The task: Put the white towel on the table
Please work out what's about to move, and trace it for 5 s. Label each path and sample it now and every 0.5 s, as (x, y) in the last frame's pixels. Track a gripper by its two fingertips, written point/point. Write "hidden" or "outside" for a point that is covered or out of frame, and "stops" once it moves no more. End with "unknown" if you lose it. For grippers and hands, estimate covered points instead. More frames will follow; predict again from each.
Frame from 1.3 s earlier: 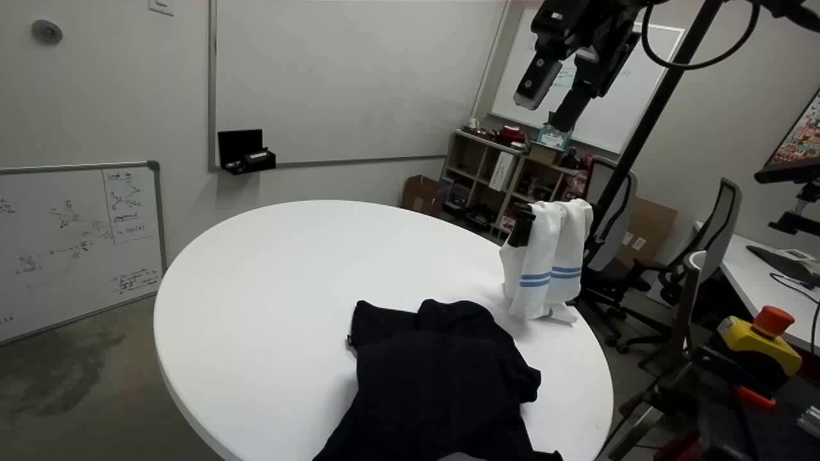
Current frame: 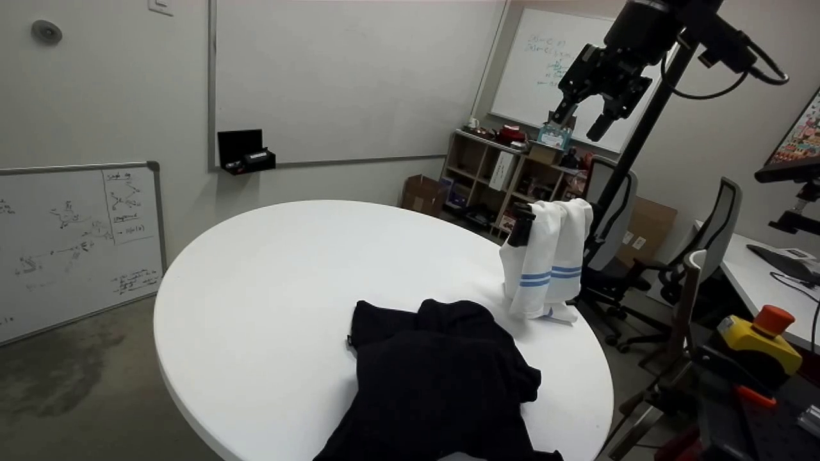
white towel with blue stripes: (546, 260) (546, 260) (546, 260) (546, 260) (545, 259) (544, 259) (539, 253) (524, 232) (509, 212) (479, 146) (457, 169)
gripper: (589, 139)/(556, 129) (589, 165)/(556, 153) (590, 181)/(554, 169) (579, 196)/(541, 181) (562, 208)/(523, 192) (555, 216)/(533, 208) (538, 206)/(536, 205) (529, 193)/(527, 192) (519, 139)/(517, 137) (522, 39)/(520, 36) (507, 6)/(505, 2)

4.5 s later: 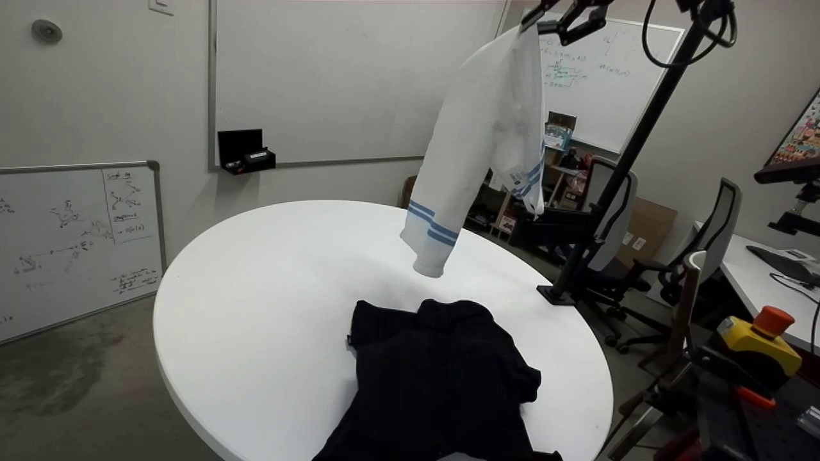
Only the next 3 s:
white towel with blue stripes: (477, 141) (456, 170) (434, 184) (396, 230) (370, 266) (355, 300) (355, 300)
gripper: (522, 32)/(520, 29) (505, 7)/(503, 4) (472, 47)/(470, 43) (436, 110)/(433, 108) (422, 140)/(408, 133) (429, 160)/(389, 141) (432, 164)/(382, 138)

